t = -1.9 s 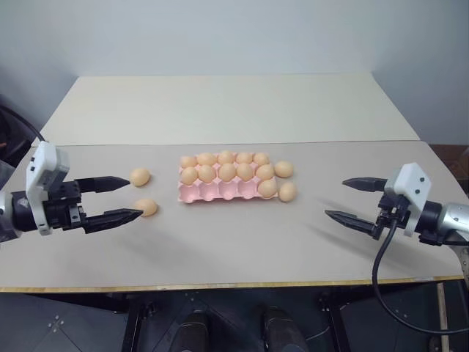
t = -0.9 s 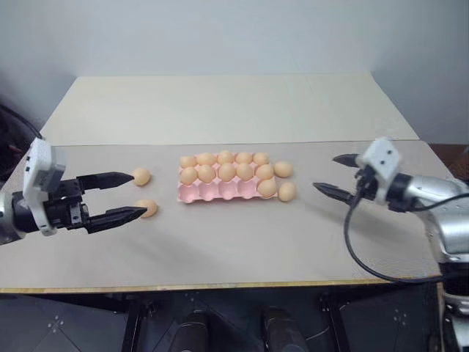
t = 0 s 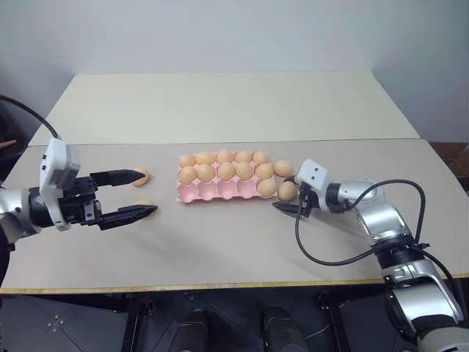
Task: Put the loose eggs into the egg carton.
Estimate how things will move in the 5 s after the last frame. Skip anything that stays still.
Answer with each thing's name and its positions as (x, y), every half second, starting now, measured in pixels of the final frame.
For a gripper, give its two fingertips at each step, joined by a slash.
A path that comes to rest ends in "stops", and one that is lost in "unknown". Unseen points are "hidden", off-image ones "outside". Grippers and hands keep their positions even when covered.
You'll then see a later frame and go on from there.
brown egg: (287, 191) (298, 179) (248, 177) (247, 184) (245, 185) stops
brown egg: (283, 169) (279, 168) hidden (282, 169) (281, 169) (280, 168) (282, 165) (289, 161) (234, 163) (223, 171) (222, 181)
left gripper: (146, 175)/(158, 207) (144, 174)/(158, 206) (146, 175)/(160, 207) (137, 179)/(151, 209) (120, 181)/(134, 211) (125, 177)/(139, 208) (129, 176)/(143, 208) (132, 175)/(147, 208) (136, 173)/(150, 204) (125, 178)/(139, 208) (111, 186)/(126, 213)
right gripper: (283, 180)/(272, 204) (292, 169)/(283, 189) (244, 168)/(234, 188) (280, 150)/(263, 177) (333, 176)/(315, 204) (314, 160)/(297, 185) (298, 158)/(286, 176) (292, 155)/(282, 168) (237, 155)/(228, 171) (250, 157)/(240, 179) (281, 160)/(269, 188)

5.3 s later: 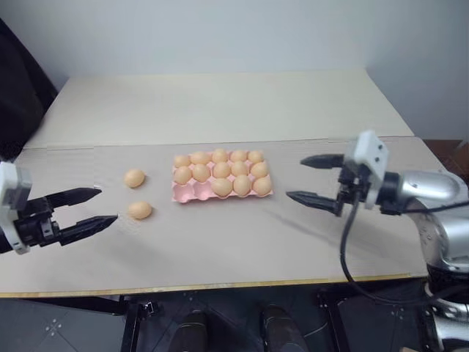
brown egg: (140, 210) (143, 208) (145, 208) (160, 196) (187, 182) (208, 187) stops
brown egg: (134, 178) (139, 176) (140, 175) hidden hidden (143, 175) (140, 176) (142, 176) (144, 176) hidden hidden
left gripper: (103, 191)/(118, 216) (115, 197)/(136, 214) (131, 200)/(160, 207) (156, 189)/(179, 196) (187, 172)/(206, 184) (189, 166)/(212, 185) (114, 167)/(140, 191) (119, 162)/(147, 176) (123, 157)/(154, 161) (139, 162)/(163, 165) (162, 168)/(178, 173)
right gripper: (300, 162)/(286, 194) (311, 169)/(295, 199) (314, 166)/(297, 195) (315, 161)/(297, 190) (317, 157)/(298, 185) (318, 159)/(298, 187) (321, 162)/(302, 190) (317, 160)/(298, 188) (314, 158)/(295, 186) stops

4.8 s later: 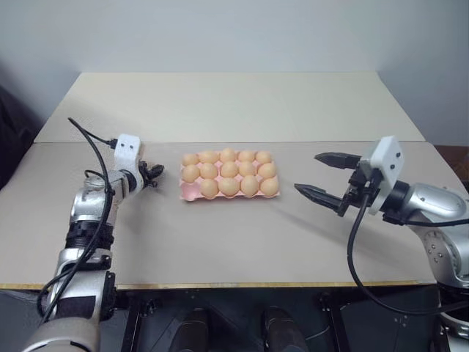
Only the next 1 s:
brown egg: hidden (181, 182) (187, 190)
left gripper: (144, 164)/(163, 166) (189, 175)/(199, 183) (163, 155)/(187, 172)

